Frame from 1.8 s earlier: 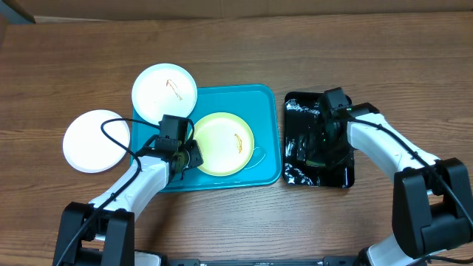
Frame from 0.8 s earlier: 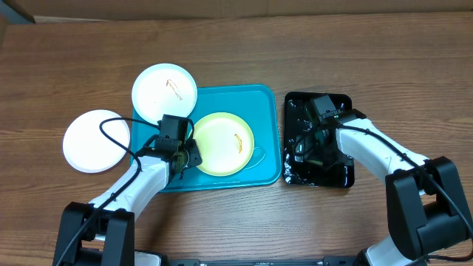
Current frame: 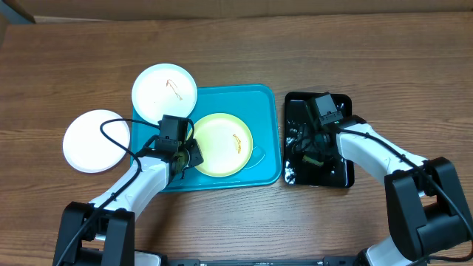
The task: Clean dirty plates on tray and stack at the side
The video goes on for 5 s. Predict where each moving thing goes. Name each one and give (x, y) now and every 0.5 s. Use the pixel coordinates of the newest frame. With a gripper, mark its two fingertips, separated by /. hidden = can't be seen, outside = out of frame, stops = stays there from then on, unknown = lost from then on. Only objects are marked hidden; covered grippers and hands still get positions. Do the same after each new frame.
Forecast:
yellow-green sponge: (314, 155) (311, 152) (317, 146) (320, 149) (304, 148) (277, 145) (250, 142) (239, 140) stops
robot's right gripper: (304, 142)/(327, 146) (312, 145)/(313, 145) (318, 136)/(319, 136) (321, 139)/(322, 139) (320, 137)/(321, 137) (291, 129)/(292, 129) (244, 141)/(245, 140) (239, 133)/(247, 130) (233, 134)/(253, 128) (234, 134)/(249, 130) (246, 139)/(247, 139)

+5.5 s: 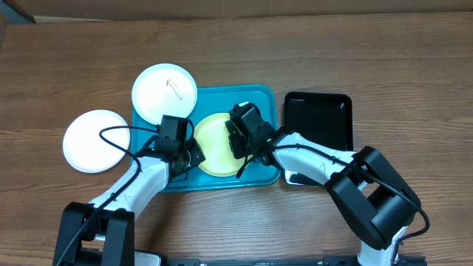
yellow plate: (225, 144) (225, 144) (225, 144) (225, 144) (225, 144) (225, 144) (221, 141) (207, 131) (200, 118) (213, 105) (221, 99)
yellow-green sponge: (237, 138) (228, 133) (234, 137) (239, 141) (229, 142) (264, 141) (311, 147) (322, 154) stops
robot's left gripper: (194, 156)/(194, 156) (194, 156)/(194, 156) (194, 156)/(194, 156) (194, 156)/(194, 156) (194, 156)/(194, 156) (194, 156)/(194, 156) (194, 158)/(194, 158) (175, 136)/(175, 136) (164, 121)/(164, 121) (192, 109)/(192, 109) (200, 97)/(200, 97)
robot's right gripper: (237, 141)/(238, 140) (234, 129)/(234, 129) (243, 140)/(243, 140) (241, 146)/(241, 146) (221, 149)/(221, 149) (263, 129)/(264, 129) (318, 144)/(318, 144) (324, 149)/(332, 151) (312, 147)/(346, 154) stops

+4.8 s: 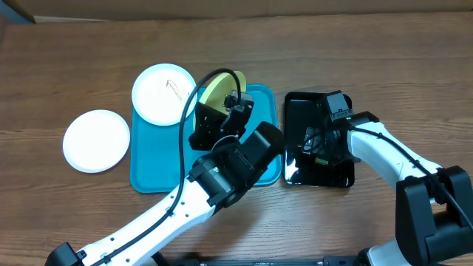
yellow plate: (220, 101) (223, 96) (216, 123) (122, 125) (92, 136) (97, 141) stops
white plate: (164, 95) (164, 95) (164, 95) (164, 95) (164, 95) (164, 95) (164, 95) (168, 97) (174, 100) (179, 103) (197, 120)
robot's left gripper: (197, 104)/(197, 104) (202, 97)/(202, 97) (190, 115)/(191, 115) (86, 139)/(86, 139) (69, 163)/(69, 162) (68, 179)/(86, 148) (102, 113)/(115, 102) (133, 99)/(147, 95) (130, 103)/(143, 100) (146, 109)/(146, 109) (165, 127)/(165, 127)

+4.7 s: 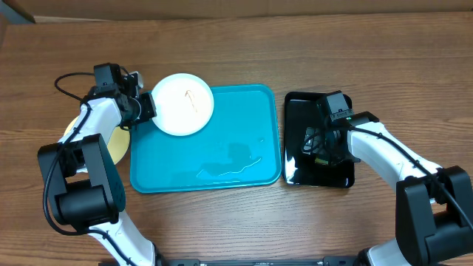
white plate: (182, 104) (206, 130) (214, 134) (214, 134) (214, 134) (214, 134) (221, 141) stops
robot's left gripper: (153, 111)/(153, 111) (177, 136)/(178, 136) (171, 146)/(200, 138) (168, 136)/(201, 132) (175, 141)/(193, 137) (182, 151)/(192, 149) (190, 149)/(191, 148) stops
robot's right gripper: (312, 146)/(346, 153) (312, 146)/(346, 153) (312, 146)/(346, 153) (312, 146)/(346, 153) (307, 148)/(340, 155) (305, 150)/(338, 157) (306, 154)/(339, 161) (308, 156)/(341, 163) (310, 163)/(340, 170) (322, 157)/(324, 157) (316, 158)/(333, 162)

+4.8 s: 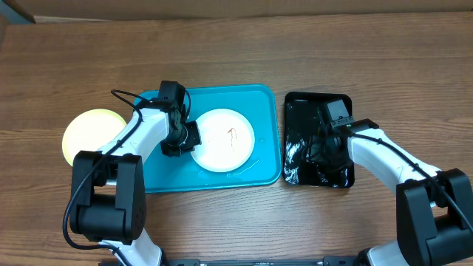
yellow-green sponge: (320, 151) (320, 145) (319, 142) (320, 141) (319, 145) (319, 150) (320, 151) (321, 151) (318, 150) stops
robot's right gripper: (312, 155)/(333, 159) (321, 152)/(322, 152) (317, 149)/(325, 151) (305, 146)/(337, 152) (310, 139)/(329, 143) (305, 142)/(330, 145) (309, 130)/(327, 132) (309, 141)/(334, 143) (317, 151)/(318, 151) (316, 138)/(317, 138) (319, 147)/(320, 147)

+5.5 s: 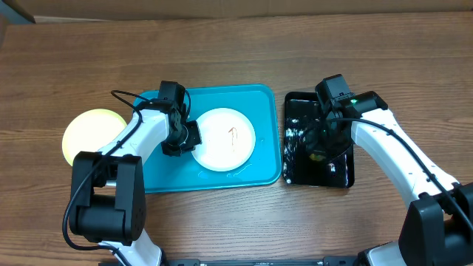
white plate: (223, 140) (225, 139) (230, 141) (234, 142) stops
yellow-green sponge: (318, 151) (272, 128) (258, 135) (247, 140) (248, 137) (248, 140) stops
robot's left gripper: (193, 147)/(193, 147) (195, 147)/(195, 147) (203, 148)/(204, 148) stops
robot's right gripper: (317, 151)/(317, 151) (270, 137)/(271, 137) (252, 130)/(252, 130) (244, 136)/(264, 132) (248, 131)/(262, 128) (253, 135)/(254, 134) (250, 135)/(251, 134) (244, 139)/(244, 139) (242, 138)/(243, 138) (250, 128)/(250, 128) (249, 141)/(249, 141)

